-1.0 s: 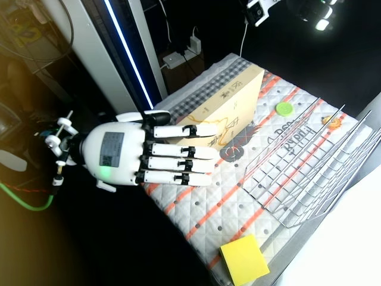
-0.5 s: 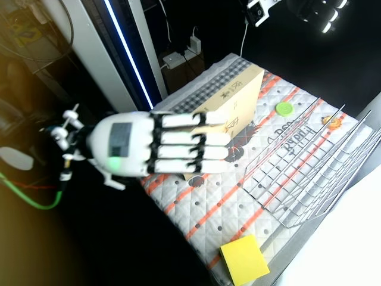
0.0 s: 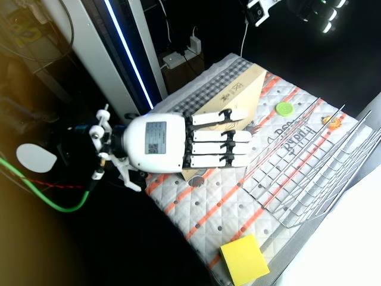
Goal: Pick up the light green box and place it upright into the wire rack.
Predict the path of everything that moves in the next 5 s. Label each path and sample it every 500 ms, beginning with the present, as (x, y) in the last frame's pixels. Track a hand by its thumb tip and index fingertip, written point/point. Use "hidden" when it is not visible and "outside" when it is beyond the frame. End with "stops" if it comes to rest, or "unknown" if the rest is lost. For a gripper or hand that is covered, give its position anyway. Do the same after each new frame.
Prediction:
pale flat cardboard box: (217, 119) (228, 109) (239, 99) (249, 88) (268, 96) (286, 104) (287, 95) (283, 82) (285, 102) (287, 121) (289, 147)
metal wire rack: (312, 166) (312, 166) (312, 166) (312, 166) (317, 168) (321, 171) (322, 172) (322, 172) (318, 169) (314, 167) (312, 166)
left robot hand: (201, 119)/(247, 114) (209, 105)/(252, 104) (216, 91)/(256, 95) (224, 77)/(261, 85) (247, 84)/(285, 94) (271, 92)/(308, 103) (272, 81)/(311, 90) (268, 66)/(307, 71) (271, 80)/(318, 88) (275, 94)/(328, 104) (265, 90)/(363, 87)

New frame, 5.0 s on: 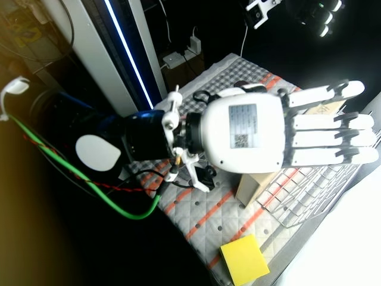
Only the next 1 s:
left robot hand: (265, 90)/(363, 87) (204, 89)/(280, 100) (166, 98)/(209, 105)
right robot hand: (302, 23)/(322, 35) (304, 18)/(324, 27) (296, 8)/(320, 10)

